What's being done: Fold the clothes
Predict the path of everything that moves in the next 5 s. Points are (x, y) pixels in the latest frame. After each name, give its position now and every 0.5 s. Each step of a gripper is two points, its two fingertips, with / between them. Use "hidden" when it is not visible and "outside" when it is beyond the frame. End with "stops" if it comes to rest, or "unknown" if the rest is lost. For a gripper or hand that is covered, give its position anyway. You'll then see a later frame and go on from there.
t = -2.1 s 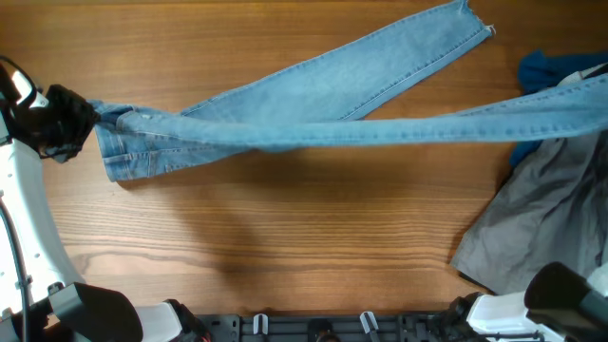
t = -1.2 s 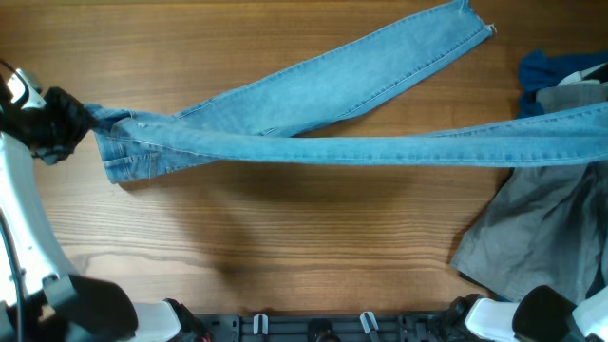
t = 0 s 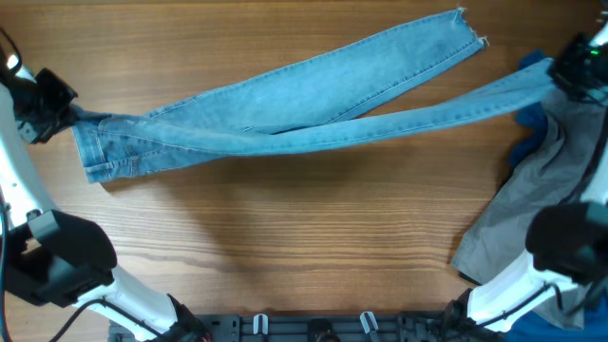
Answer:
light blue jeans: (310, 106) (296, 99) (283, 95) (278, 95) (272, 95) stops
robot's left gripper: (75, 120)/(76, 119) (91, 102)/(92, 101) (86, 90)/(86, 89) (90, 99)/(90, 99) (86, 113)/(97, 70) (62, 116)/(83, 74) (59, 137)/(83, 94) (71, 146)/(87, 119) (93, 129)/(93, 129) (77, 139)/(94, 98) (78, 117)/(102, 84)
robot's right gripper: (558, 78)/(558, 78) (529, 58)/(531, 60) (512, 41)/(513, 42) (502, 45)/(503, 45) (463, 13)/(490, 37) (455, 64)/(491, 85) (460, 89)/(499, 107) (458, 100)/(498, 119) stops

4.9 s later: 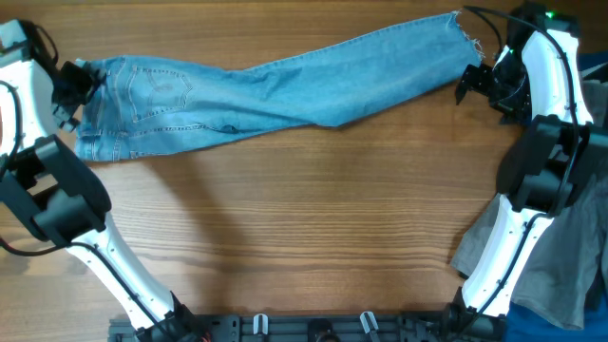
light blue jeans: (269, 93) (269, 93) (269, 93) (269, 93) (269, 93) (269, 94) (254, 113) (240, 126) stops
robot's left gripper: (80, 119)/(103, 84) (79, 122)/(102, 95) (93, 119)/(105, 109) (102, 129)/(102, 129) (121, 119)/(131, 108) (152, 139)/(163, 129) (137, 189)/(151, 174) (118, 202)/(134, 183) (115, 204)/(135, 183) stops
robot's right gripper: (458, 103)/(498, 121) (458, 103)/(498, 121) (458, 104)/(498, 122) (458, 104)/(498, 122) (458, 104)/(498, 123) (457, 104)/(497, 122) (456, 103)/(496, 122) (446, 55)/(482, 70) (416, 5)/(454, 10) (408, 26)/(444, 26) (406, 38)/(435, 38)

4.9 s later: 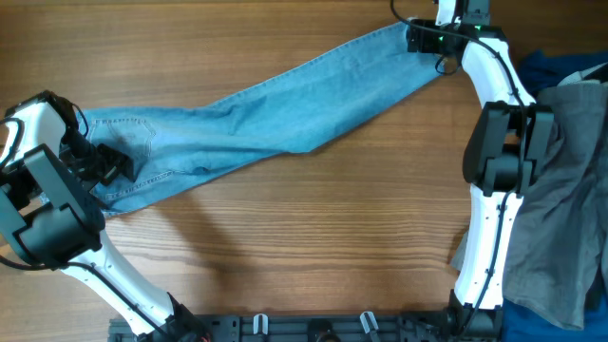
light blue jeans: (239, 127) (240, 128) (247, 141) (257, 144) (258, 143) stops
robot's left gripper: (112, 207)/(135, 182) (111, 208)/(135, 182) (107, 197)/(131, 172) (103, 179)/(128, 153) stops
robot's right gripper: (406, 35)/(439, 35) (418, 46)/(419, 46) (445, 94)/(445, 94) (457, 122)/(464, 125) (469, 112)/(497, 126) (455, 127)/(479, 139) (462, 138)/(462, 138) (474, 94)/(474, 94) (473, 101)/(474, 101) (489, 93)/(493, 95) (486, 88)/(507, 99)

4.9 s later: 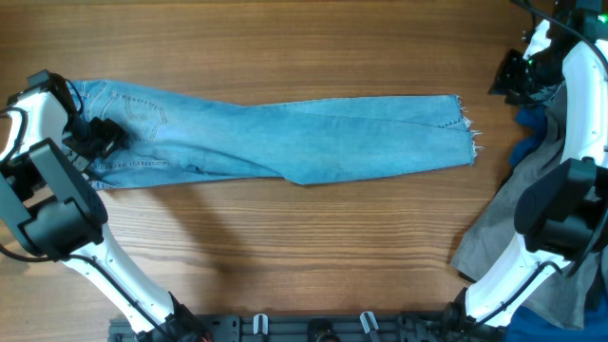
light blue jeans: (258, 139) (258, 139) (258, 139) (258, 139) (258, 139) (259, 135) (259, 128) (257, 129) (254, 130) (251, 126) (249, 126)
robot's left gripper: (101, 177)/(128, 149) (101, 177)/(128, 149) (101, 177)/(128, 149) (101, 177)/(128, 149) (101, 177)/(128, 149) (101, 177)/(128, 149) (101, 177)/(128, 149) (101, 177)/(128, 149) (101, 177)/(128, 149) (102, 176)/(128, 149) (92, 162)/(118, 133)
robot's right gripper: (489, 90)/(506, 98) (462, 121)/(481, 130) (462, 137)/(474, 143) (466, 138)/(474, 142) (465, 142)/(471, 144) (471, 148)/(471, 149) (499, 92)/(499, 92) (494, 98)/(494, 98) (484, 97)/(485, 97) (475, 57)/(494, 68) (472, 101)/(495, 111)

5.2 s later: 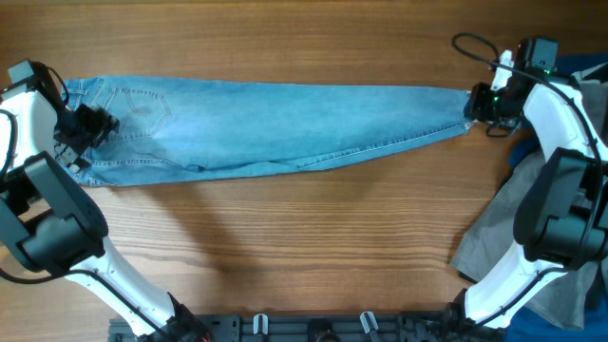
robot's left gripper: (92, 162)/(117, 132) (92, 162)/(118, 133) (92, 162)/(118, 133) (93, 163)/(118, 133) (93, 163)/(118, 133) (93, 163)/(119, 133) (93, 163)/(119, 133) (93, 164)/(119, 134) (94, 166)/(120, 136) (94, 166)/(120, 136) (72, 138)/(104, 105)
robot's right gripper: (465, 110)/(485, 115) (458, 108)/(473, 110) (462, 120)/(462, 120) (465, 103)/(479, 107) (463, 131)/(463, 131) (475, 120)/(475, 121) (455, 122)/(481, 132) (443, 132)/(465, 141) (439, 136)/(460, 144) (439, 134)/(460, 142) (441, 117)/(462, 124)

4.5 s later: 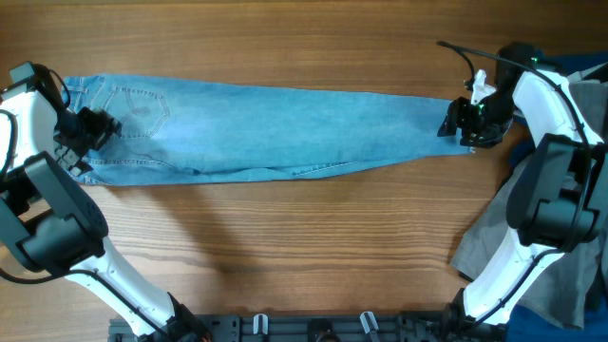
light blue jeans: (247, 132) (247, 132) (247, 132) (247, 132) (247, 132) (247, 132) (247, 135) (239, 135) (220, 166) (219, 179) (219, 179)
robot's left gripper: (94, 166)/(120, 136) (72, 138)/(104, 105) (41, 102)/(77, 73) (42, 108)/(79, 83) (50, 111)/(85, 86) (59, 116)/(92, 94) (82, 110)/(82, 110) (63, 112)/(63, 112) (20, 175)/(20, 175) (12, 215)/(13, 212) (12, 218)/(14, 214)
robot's right gripper: (439, 134)/(460, 142) (441, 117)/(462, 124) (436, 108)/(456, 115) (433, 107)/(454, 114) (428, 116)/(449, 124) (428, 117)/(448, 125) (428, 117)/(448, 125) (431, 124)/(452, 132) (443, 128)/(464, 137) (455, 131)/(477, 140) (435, 124)/(462, 131)

